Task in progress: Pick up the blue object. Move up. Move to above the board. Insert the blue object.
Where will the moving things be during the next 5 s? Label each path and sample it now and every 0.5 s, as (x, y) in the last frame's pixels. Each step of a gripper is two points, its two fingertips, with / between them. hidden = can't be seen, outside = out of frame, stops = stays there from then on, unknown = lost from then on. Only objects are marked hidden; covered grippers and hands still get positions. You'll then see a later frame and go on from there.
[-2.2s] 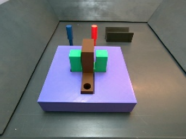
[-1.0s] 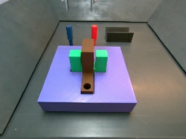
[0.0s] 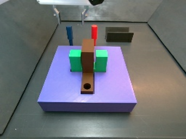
gripper: (82, 24)/(60, 23) (80, 29)/(59, 29) (80, 32)/(59, 32) (79, 33)/(59, 32) (79, 33)/(59, 32) (78, 34)/(58, 33) (78, 34)/(58, 33) (78, 34)/(58, 33) (73, 34)/(64, 33) (71, 33)/(62, 33) (70, 35)/(61, 34)

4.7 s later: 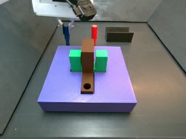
blue peg: (67, 36) (66, 37) (64, 29) (62, 16) hidden hidden hidden (103, 17) (99, 39) (88, 62) (85, 70)
gripper: (71, 34)/(62, 33) (69, 35)/(60, 35) (68, 25)/(58, 24) outside outside outside outside (116, 5)/(94, 5) (111, 47)/(91, 46) (95, 63)/(77, 62) (91, 70)/(73, 69)

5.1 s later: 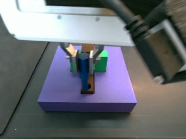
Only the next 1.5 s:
blue peg: (84, 71) (90, 68) (89, 69) (88, 69)
gripper: (93, 70)/(75, 68) (98, 66)/(80, 65) (96, 67)/(78, 66) (94, 68)/(77, 67)

